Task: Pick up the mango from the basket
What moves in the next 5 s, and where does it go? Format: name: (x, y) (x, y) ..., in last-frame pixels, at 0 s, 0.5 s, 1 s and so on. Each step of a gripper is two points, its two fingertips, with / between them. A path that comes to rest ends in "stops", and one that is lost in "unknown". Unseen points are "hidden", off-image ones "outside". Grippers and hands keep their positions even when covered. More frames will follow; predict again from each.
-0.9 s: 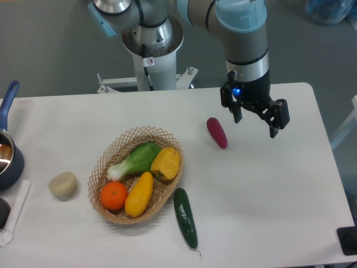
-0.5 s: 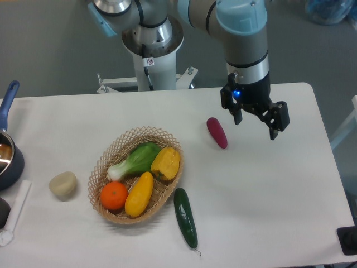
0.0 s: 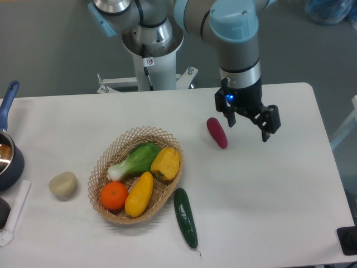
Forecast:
gripper: (271, 136)/(239, 123) (250, 144)/(216, 136) (209, 163)/(175, 160) (179, 178)/(148, 172) (168, 186)/(139, 179) (166, 189)/(137, 181) (165, 190)/(137, 181) (164, 189)/(137, 181) (164, 190)/(138, 182) (161, 191)/(141, 184) (159, 191)/(145, 187)

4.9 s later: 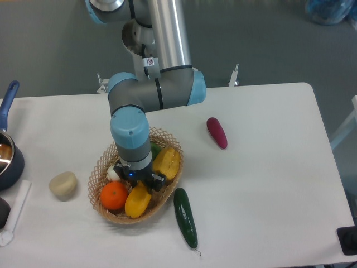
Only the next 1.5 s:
yellow mango: (139, 196) (143, 193) (175, 191) (218, 185)
gripper: (159, 191)/(144, 186) (157, 189)/(143, 185) (181, 185)/(165, 181) (246, 175)/(228, 172)

